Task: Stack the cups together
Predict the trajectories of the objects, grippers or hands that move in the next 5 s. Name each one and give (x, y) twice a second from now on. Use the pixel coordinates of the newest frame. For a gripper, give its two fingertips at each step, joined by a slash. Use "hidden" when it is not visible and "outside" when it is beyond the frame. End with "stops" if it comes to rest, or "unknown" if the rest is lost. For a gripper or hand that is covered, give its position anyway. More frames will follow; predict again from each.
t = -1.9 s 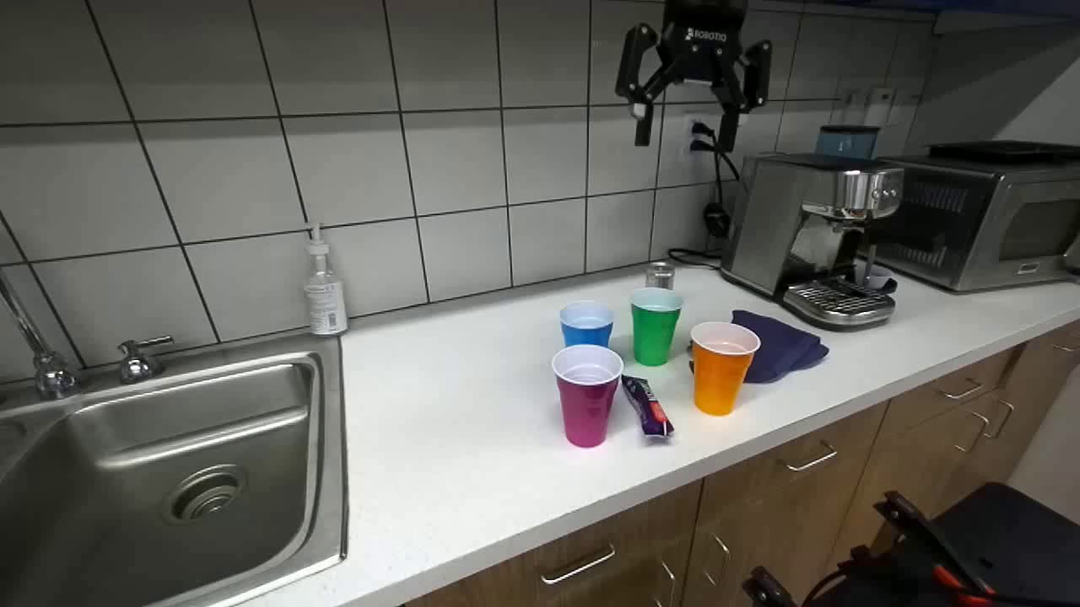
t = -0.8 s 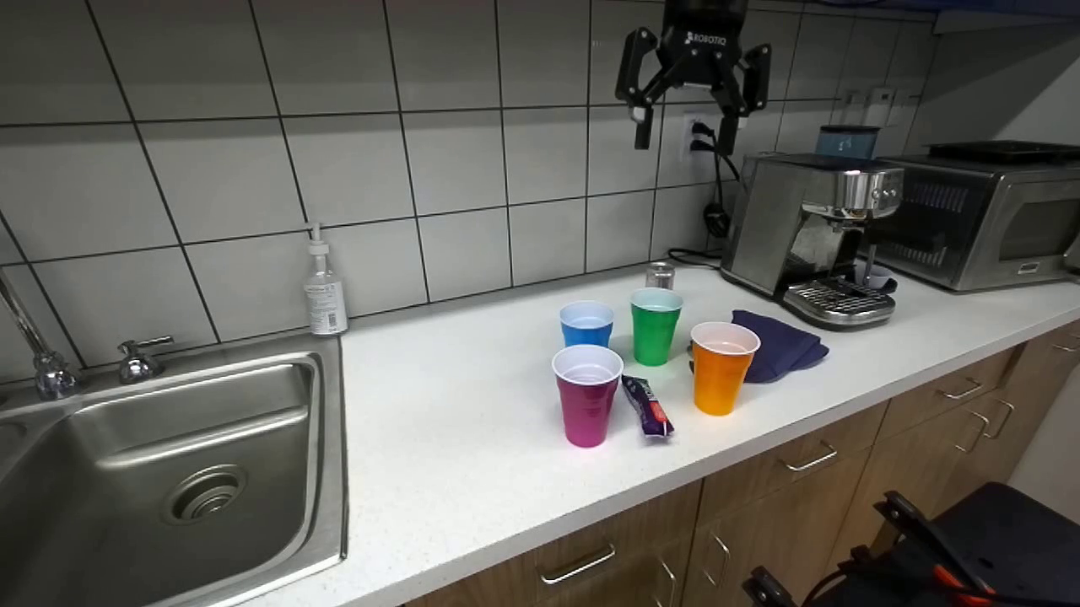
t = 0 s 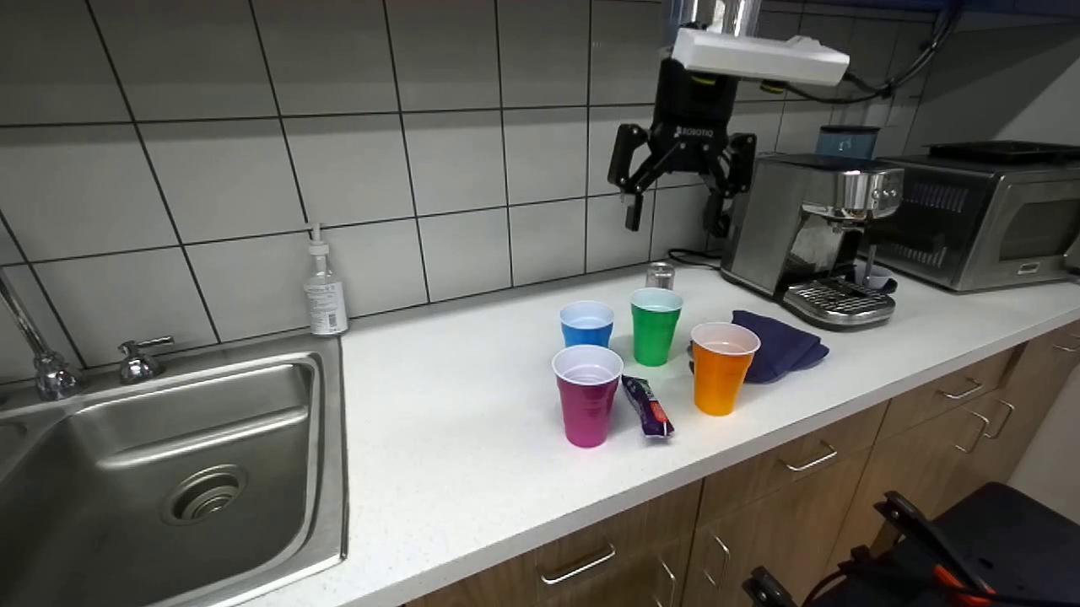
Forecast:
gripper: (706, 231)/(637, 231) (689, 272)/(623, 274) (667, 293)/(605, 294) (645, 303)/(585, 301) (631, 297)/(575, 291) (633, 302)/(578, 296) (635, 318)/(580, 312) (632, 330)/(579, 324) (620, 337)/(591, 333) (606, 336)/(605, 336) (604, 328)/(603, 328)

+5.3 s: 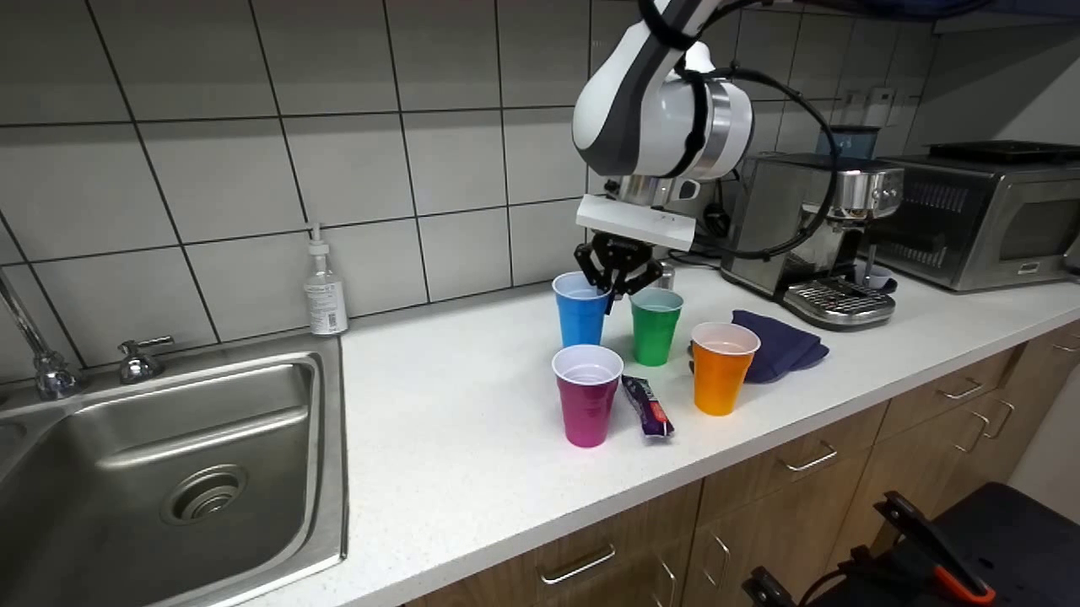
blue plastic cup: (580, 314) (599, 295) (626, 287) (658, 286) (683, 284) (704, 285) (721, 287) (738, 290) (741, 294) (738, 298) (734, 303)
gripper: (606, 313)/(605, 313) (625, 293)/(624, 293) (655, 287)/(654, 287) (689, 286)/(688, 286) (714, 285)/(713, 284) (741, 274)/(740, 274) (766, 277)/(764, 277) (774, 289)/(772, 289) (776, 293)/(775, 292) (772, 296)/(770, 295) (766, 301)/(764, 300)

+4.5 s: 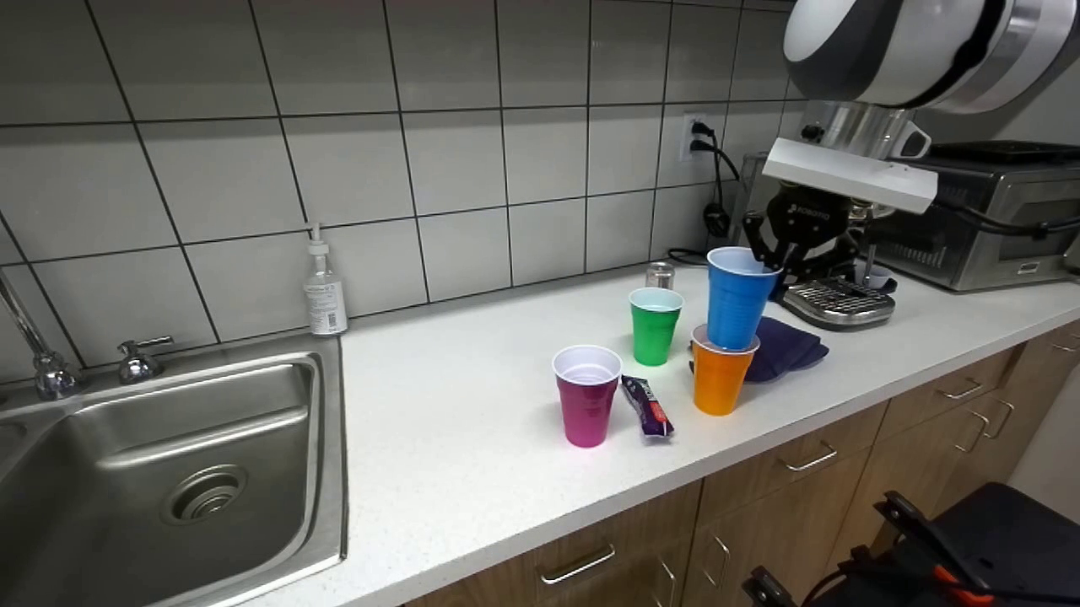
blue plastic cup: (737, 298) (734, 303) (731, 322) (727, 341) (724, 361) stops
green plastic cup: (655, 325) (655, 325) (655, 325) (655, 325) (655, 325) (655, 325) (655, 325) (655, 325) (655, 323) (653, 312) (651, 297)
gripper: (771, 296)/(770, 295) (766, 301)/(764, 301) (772, 308)/(754, 303) (791, 307)/(734, 291) (775, 301)/(709, 284) (738, 300)/(679, 285) (716, 306)/(663, 293) (703, 317)/(657, 308) (686, 319)/(671, 316) (678, 310)/(677, 310) (675, 292)/(674, 292)

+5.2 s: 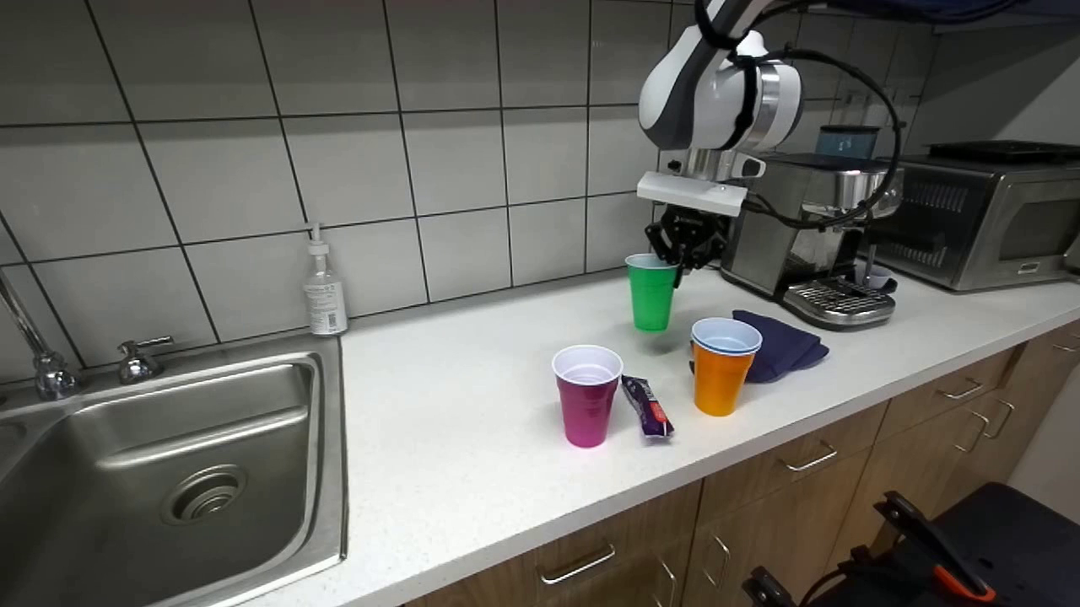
green plastic cup: (651, 290) (665, 281) (675, 266) (691, 269) (712, 274) (730, 278) (736, 285) (734, 296) (728, 335) (724, 356) (724, 356)
gripper: (677, 287)/(676, 287) (693, 278)/(692, 277) (705, 264)/(703, 263) (719, 263)/(717, 262) (745, 271)/(743, 271) (765, 276)/(763, 275) (771, 283)/(769, 282) (771, 286)/(769, 286) (790, 291)/(751, 278) (796, 289)/(726, 268) (721, 289)/(652, 270)

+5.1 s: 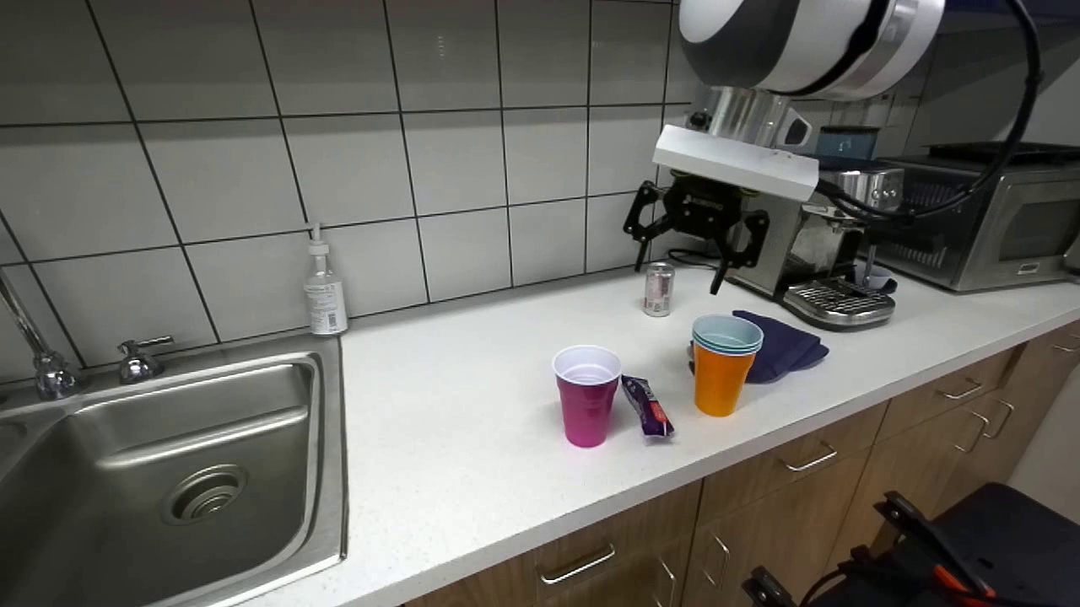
magenta plastic cup: (587, 393) (587, 393) (587, 393) (587, 393) (587, 393) (587, 393) (587, 393) (587, 393) (592, 390) (595, 387) (592, 371)
gripper: (711, 289)/(641, 271) (654, 306)/(583, 292) (610, 341)/(534, 329) (593, 362)/(517, 353) (581, 362)/(510, 355) (573, 358)/(508, 351) (580, 361)/(518, 355) (584, 377)/(539, 375) (575, 379)/(566, 379) (572, 377)/(570, 377) (567, 364)/(566, 364)

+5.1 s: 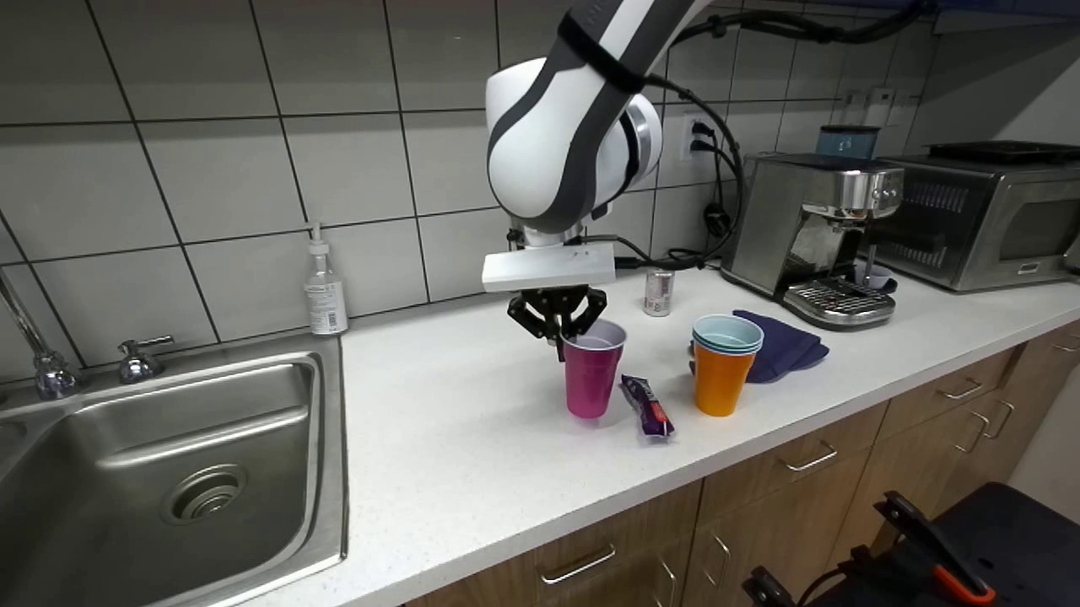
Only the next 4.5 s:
magenta plastic cup: (591, 366) (591, 341) (601, 319) (623, 289) (644, 267) (674, 265) (706, 266) (736, 267) (736, 280) (728, 330)
gripper: (566, 358)/(564, 358) (565, 333)/(563, 334) (575, 311)/(574, 311) (596, 280)/(594, 281) (616, 257)/(614, 257) (655, 243)/(654, 243) (686, 250)/(685, 251) (712, 262)/(711, 263) (712, 277)/(711, 278) (714, 282)/(708, 285)

